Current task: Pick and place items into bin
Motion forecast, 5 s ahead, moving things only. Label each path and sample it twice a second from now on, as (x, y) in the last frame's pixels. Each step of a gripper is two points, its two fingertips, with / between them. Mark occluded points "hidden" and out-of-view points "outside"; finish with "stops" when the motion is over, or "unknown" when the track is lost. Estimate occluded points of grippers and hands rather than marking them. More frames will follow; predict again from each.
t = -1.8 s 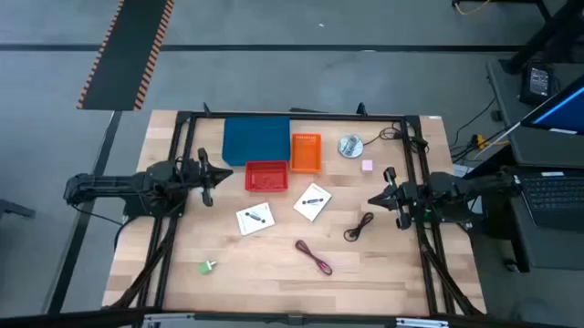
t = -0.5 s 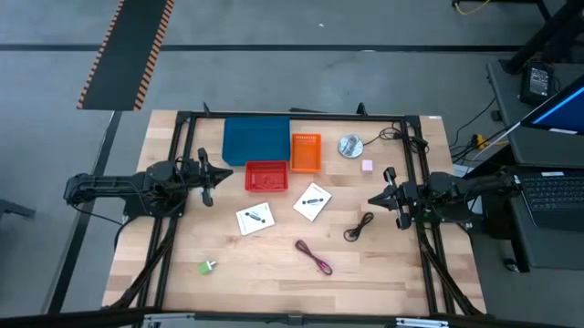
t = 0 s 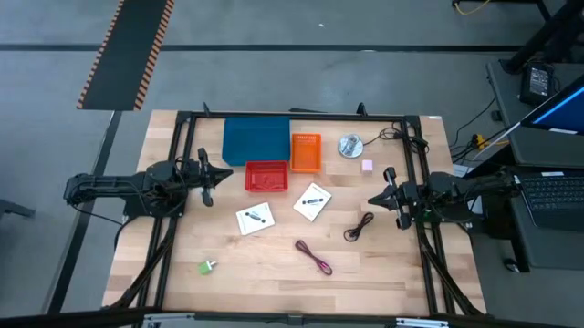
robot's left gripper: (233, 172)/(233, 172) (233, 172)/(233, 172) (233, 172)/(233, 172) (233, 172)/(233, 172) (233, 172)/(233, 172) (233, 173)/(233, 173) (233, 170)/(233, 170) (223, 175)/(224, 175) (216, 178)/(219, 181) (207, 178)/(214, 184) (209, 180)/(215, 185)
robot's right gripper: (369, 202)/(369, 202) (369, 202)/(369, 202) (369, 202)/(369, 202) (369, 202)/(369, 202) (369, 202)/(369, 202) (368, 196)/(368, 196) (365, 185)/(365, 185) (348, 182)/(348, 182) (343, 182)/(343, 177) stops

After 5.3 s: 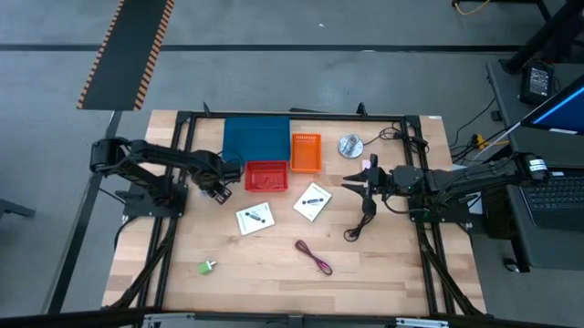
gray coiled cable: (203, 185) (203, 185) hidden hidden (246, 172) (258, 172) (268, 170) (269, 172) (268, 182) stops
robot's left gripper: (205, 186)/(211, 191) (210, 188)/(212, 190) (214, 190)/(214, 191) (226, 173)/(226, 173) (247, 175)/(247, 176) (260, 175)/(259, 176) (267, 169)/(267, 170) (265, 174)/(265, 175) (264, 174)/(265, 177) (263, 163)/(263, 168) (253, 153)/(254, 158)
robot's right gripper: (342, 184)/(343, 179) (342, 184)/(343, 179) (342, 184)/(343, 179) (342, 181)/(342, 176) (341, 182)/(342, 177) (337, 182)/(338, 177) (328, 178)/(329, 173) (328, 177)/(329, 172) (329, 177)/(329, 172) (332, 164)/(334, 159) (343, 160)/(353, 149)

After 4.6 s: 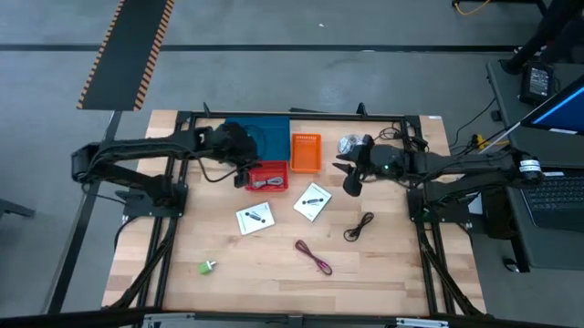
pink charger: hidden hidden (367, 166) (367, 166) (367, 166) hidden hidden hidden hidden (329, 150) (317, 150)
robot's right gripper: (334, 163)/(337, 158) (345, 159)/(356, 148) (357, 160)/(371, 154) (360, 168)/(375, 162) (360, 168)/(375, 164) (361, 169)/(375, 166) (363, 167)/(374, 163) (363, 167)/(371, 165) (350, 164)/(357, 159) (329, 156)/(331, 148) (315, 157)/(317, 149)

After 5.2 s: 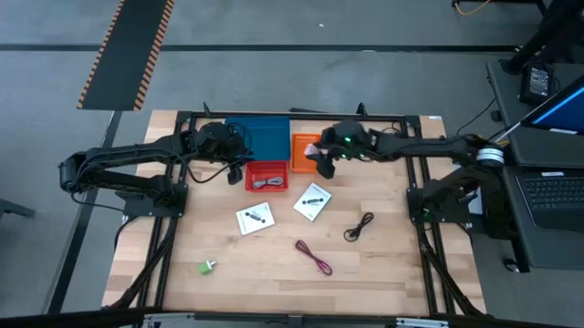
pink charger: (311, 150) (306, 146) (303, 153) stops
robot's left gripper: (254, 155)/(255, 160) (254, 155)/(255, 160) (254, 155)/(254, 160) (254, 155)/(254, 160) (252, 182)/(252, 184) (234, 227)/(234, 227) (208, 266)/(208, 266) (200, 270)/(202, 275) (200, 263)/(206, 273) stops
robot's right gripper: (308, 155)/(311, 147) (304, 151)/(308, 144) (303, 157)/(307, 149) (305, 154)/(309, 144) (298, 155)/(299, 153) (298, 175)/(298, 175) (298, 177)/(299, 177) (298, 195)/(298, 195) (299, 205)/(299, 204) stops

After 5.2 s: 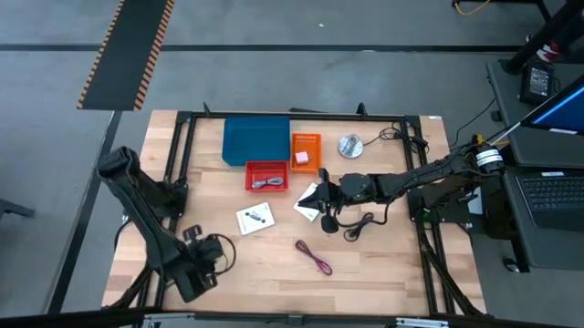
green charger: hidden (224, 229) (242, 214) (258, 199) (270, 178) (283, 162) (297, 147) (302, 150) (305, 157) (308, 165) (308, 165)
robot's left gripper: (213, 252)/(216, 261) (225, 224)/(227, 234) (244, 210)/(245, 220) (263, 198)/(262, 207) (273, 170)/(274, 179) (295, 147)/(295, 155) (300, 140)/(301, 148) (304, 146)/(304, 154) (304, 153)/(304, 160) (304, 152)/(305, 162) (295, 170)/(295, 172)
robot's right gripper: (299, 205)/(299, 204) (302, 205)/(302, 204) (304, 201)/(304, 201) (304, 195)/(304, 195) (313, 180)/(313, 180) (319, 174)/(319, 174) (321, 169)/(321, 169) (321, 169)/(321, 169) (321, 170)/(321, 169) (322, 170)/(322, 170) (320, 178)/(320, 177)

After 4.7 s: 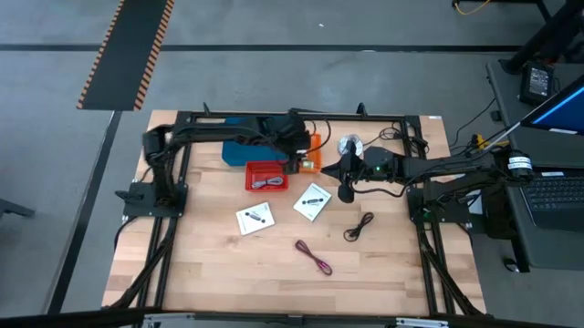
robot's left gripper: (306, 149)/(306, 157) (283, 186)/(283, 186) (254, 203)/(254, 203) (237, 211)/(237, 211) stops
robot's right gripper: (321, 171)/(321, 170) (319, 185)/(319, 184) (303, 196)/(303, 195) (286, 209)/(286, 208) (284, 210)/(284, 210) (282, 212)/(282, 212) (282, 213)/(282, 212) (278, 219)/(278, 218) (278, 227)/(281, 220) (274, 229)/(280, 222) (269, 229)/(275, 223)

